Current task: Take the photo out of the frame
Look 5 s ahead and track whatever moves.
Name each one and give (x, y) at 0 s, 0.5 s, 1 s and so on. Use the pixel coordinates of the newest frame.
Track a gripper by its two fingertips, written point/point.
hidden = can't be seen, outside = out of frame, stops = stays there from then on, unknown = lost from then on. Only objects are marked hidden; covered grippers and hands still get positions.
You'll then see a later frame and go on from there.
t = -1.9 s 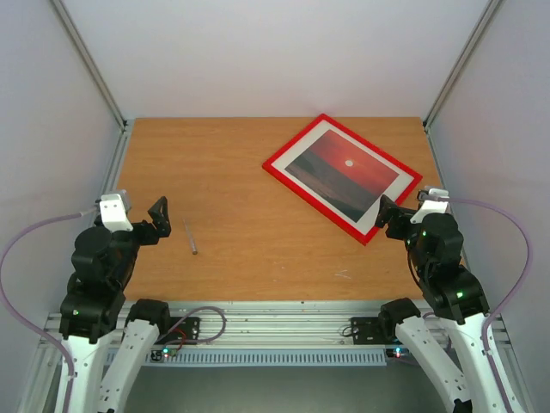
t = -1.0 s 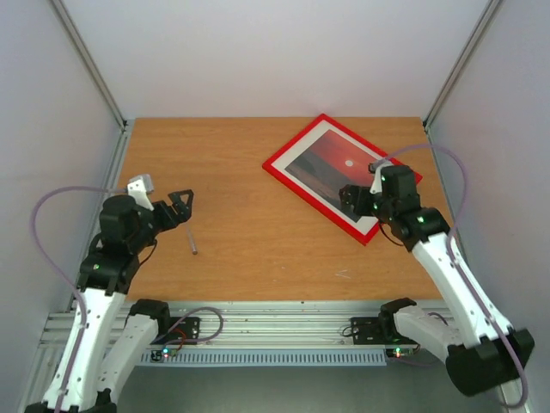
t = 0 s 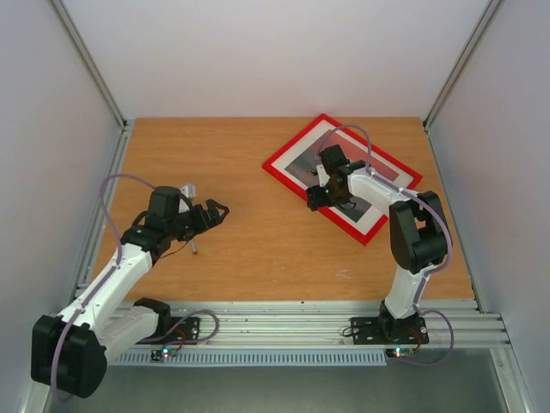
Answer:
red picture frame: (342, 176) (342, 176) (342, 176) (342, 176) (335, 181) (329, 185) (329, 185) (329, 185) (328, 186) (322, 190) (321, 190)
robot's left gripper: (205, 220)/(228, 209) (209, 223)/(232, 213) (209, 223)/(233, 213) (209, 224)/(233, 215) (209, 226)/(233, 217) (209, 231)/(232, 222) (212, 235)/(235, 225) (219, 236)/(241, 226) (222, 237)/(245, 228) (224, 239)/(246, 229) (227, 243)/(250, 234)
robot's right gripper: (308, 209)/(324, 197) (310, 212)/(321, 202) (311, 212)/(319, 202) (311, 209)/(316, 200) (298, 210)/(303, 203) (258, 211)/(265, 201) (297, 226)/(309, 211) (310, 242)/(322, 227) (306, 246)/(319, 232) (277, 251)/(289, 237) (269, 248)/(282, 232)

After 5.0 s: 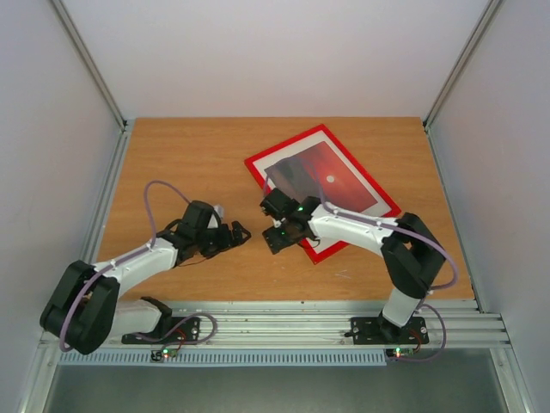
red picture frame: (321, 190) (321, 190) (321, 190) (321, 190) (319, 190) (299, 191) (283, 195) (277, 196) stops
robot's left gripper: (228, 243)/(251, 234) (256, 236)/(282, 232) (264, 219)/(292, 217) (266, 212)/(293, 214) (263, 210)/(287, 212) (231, 210)/(255, 208) (210, 215)/(235, 210) (219, 234)/(240, 229) (226, 239)/(241, 238) (231, 237)/(237, 237) (228, 237)/(234, 236)
robot's right gripper: (271, 248)/(285, 231) (314, 245)/(333, 232) (324, 242)/(352, 229) (326, 241)/(354, 228) (326, 241)/(354, 227) (322, 243)/(349, 229) (313, 245)/(338, 228) (289, 254)/(307, 228) (282, 260)/(296, 232) (275, 267)/(285, 237) (272, 277)/(274, 247)

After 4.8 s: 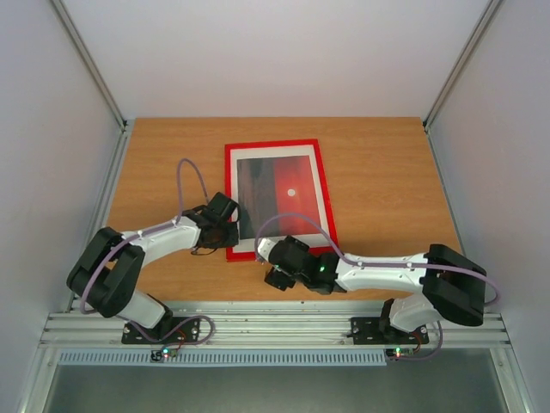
red picture frame: (278, 199) (279, 200) (281, 200) (284, 201) (285, 200) (285, 198) (280, 197) (270, 194) (266, 182) (266, 170) (274, 167)
robot's left gripper: (229, 238)/(235, 237) (228, 235)/(233, 235) (229, 235)/(234, 234) (224, 226)/(235, 221) (237, 224)/(245, 216) (243, 218)/(246, 215) (240, 219)/(243, 216) (231, 214)/(233, 210) (187, 206)/(201, 197) (165, 212)/(185, 201) (175, 217)/(194, 207)
robot's right gripper: (272, 274)/(276, 243) (273, 271)/(273, 245) (271, 257)/(271, 244) (277, 260)/(276, 249) (277, 258)/(277, 248) (272, 257)/(274, 242) (269, 247)/(271, 234) (263, 240)/(263, 232) (260, 228)/(262, 221) (269, 209)/(275, 203) (291, 193)/(298, 190)

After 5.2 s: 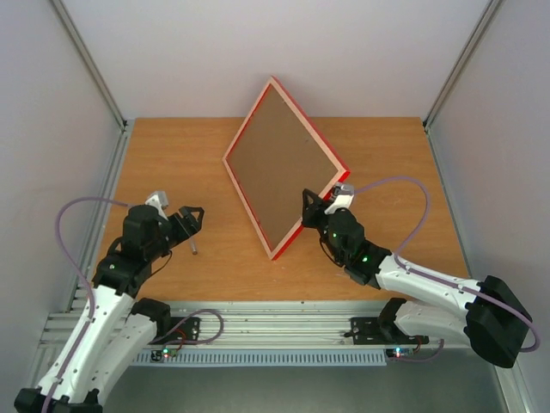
red picture frame: (282, 168) (280, 177) (273, 192) (271, 203) (270, 212) (268, 212) (268, 212) (272, 210) (282, 208) stops
robot's left gripper: (183, 219)/(202, 209) (198, 227)/(215, 215) (205, 230)/(221, 218) (208, 231)/(224, 219) (209, 233)/(225, 220) (210, 237)/(227, 224) (218, 240)/(236, 227) (225, 232)/(244, 220) (231, 218)/(250, 207) (233, 216)/(254, 207) (195, 219)/(224, 209)
robot's right gripper: (302, 193)/(308, 192) (305, 198)/(310, 199) (302, 216)/(310, 219) (301, 233)/(316, 237) (302, 246)/(324, 249) (310, 242)/(339, 240) (316, 212)/(342, 209) (312, 215)/(335, 212) (315, 229)/(339, 226) (317, 238)/(340, 234) (324, 237)/(349, 233)

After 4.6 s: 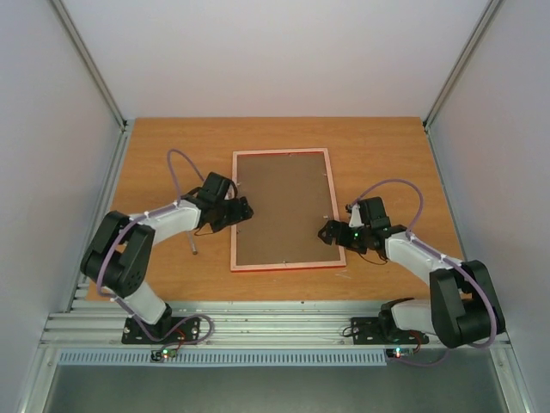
small clear-handled screwdriver: (191, 239) (191, 239) (192, 239) (193, 238) (200, 237) (216, 226) (233, 221) (246, 216) stops
robot's left gripper: (229, 219)/(252, 211) (184, 225)/(213, 213) (181, 236)/(199, 230) (191, 233)/(198, 231) (199, 230)/(201, 229) (213, 217)/(215, 215) (230, 214)/(231, 212) (245, 210)/(246, 208) stops
robot's right gripper: (318, 240)/(341, 235) (326, 237)/(352, 233) (329, 235)/(356, 232) (329, 235)/(356, 232) (322, 239)/(349, 233) (286, 244)/(309, 227) (252, 243)/(270, 225) (242, 231)/(256, 217) (242, 226)/(250, 217) (242, 227)/(247, 221) (244, 225)/(246, 223)

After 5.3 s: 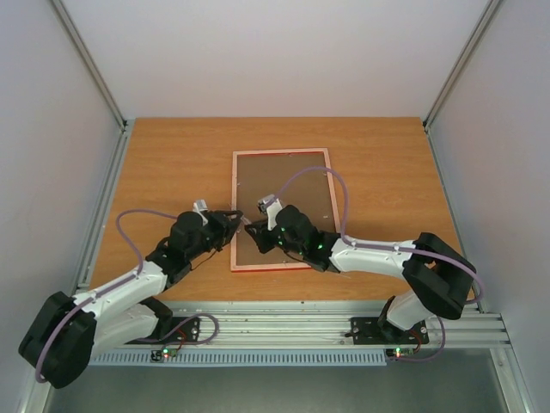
small clear-handled screwdriver: (246, 220) (262, 211) (263, 225) (258, 228) (253, 230) (253, 232) (253, 234) (262, 234) (279, 232) (283, 225) (284, 224)
robot's left gripper: (239, 216)/(240, 211) (206, 217)/(217, 204) (209, 236)/(229, 226) (227, 240)/(237, 235) (232, 238)/(235, 236) (233, 237)/(235, 236) (233, 237)/(235, 236) (227, 237)/(234, 233) (224, 217)/(239, 211) (227, 207)/(240, 203) (233, 208)/(240, 207)
robot's right gripper: (246, 228)/(248, 225) (265, 221)/(267, 218) (263, 231)/(265, 228) (257, 236)/(258, 233) (255, 237)/(257, 235) (255, 240)/(257, 237) (256, 243)/(258, 240) (265, 244)/(267, 241) (279, 240)/(281, 237) (284, 231)/(286, 229) (284, 230)/(286, 228)

